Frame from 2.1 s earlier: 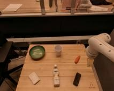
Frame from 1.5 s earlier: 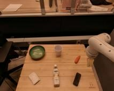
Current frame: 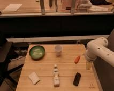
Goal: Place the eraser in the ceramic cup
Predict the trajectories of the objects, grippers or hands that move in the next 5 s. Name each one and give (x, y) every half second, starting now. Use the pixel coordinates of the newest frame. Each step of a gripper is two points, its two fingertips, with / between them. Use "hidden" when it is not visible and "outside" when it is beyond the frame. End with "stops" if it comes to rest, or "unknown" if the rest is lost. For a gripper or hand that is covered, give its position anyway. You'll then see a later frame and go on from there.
robot's right gripper: (87, 69)/(83, 56) (86, 74)/(81, 61) (84, 78)/(78, 65) (83, 81)/(76, 68) (82, 83)/(74, 71) (81, 84)/(73, 72) (81, 84)/(73, 73) (81, 84)/(72, 73) (80, 83)/(73, 74) (78, 81)/(75, 77) (77, 79)/(77, 78)

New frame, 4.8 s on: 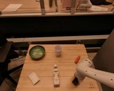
black eraser: (77, 79) (78, 79) (79, 76) (79, 74) (79, 71) (79, 67) (78, 64) (75, 60) (73, 57) (70, 54) (68, 52)
robot's right gripper: (77, 79)/(76, 78) (78, 78)/(77, 77) (78, 76)/(78, 76) (79, 74)/(78, 74) (79, 71)/(78, 70) (78, 67)/(78, 67) (78, 65)/(77, 64) (75, 60)/(75, 60) (72, 57)/(72, 56) (70, 54)/(70, 54) (68, 52)/(67, 51)

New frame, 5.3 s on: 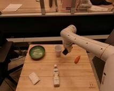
black eraser: (67, 51) (64, 49) (63, 48) (62, 48) (60, 47) (60, 47) stops
robot's right gripper: (67, 51)/(66, 50) (64, 49)/(64, 49) (62, 48)/(62, 48) (61, 48)/(61, 47) (60, 47)/(60, 47) (60, 47)/(59, 47) (60, 47)/(59, 47) (60, 47)/(59, 47) (60, 48)/(58, 47) (60, 48)/(58, 47) (61, 48)/(58, 46)

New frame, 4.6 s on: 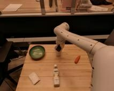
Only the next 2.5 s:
robot's right gripper: (60, 48)/(58, 46) (61, 48)/(58, 46) (60, 48)/(57, 46) (61, 49)/(57, 46) (61, 49)/(56, 46) (62, 50)/(56, 45)

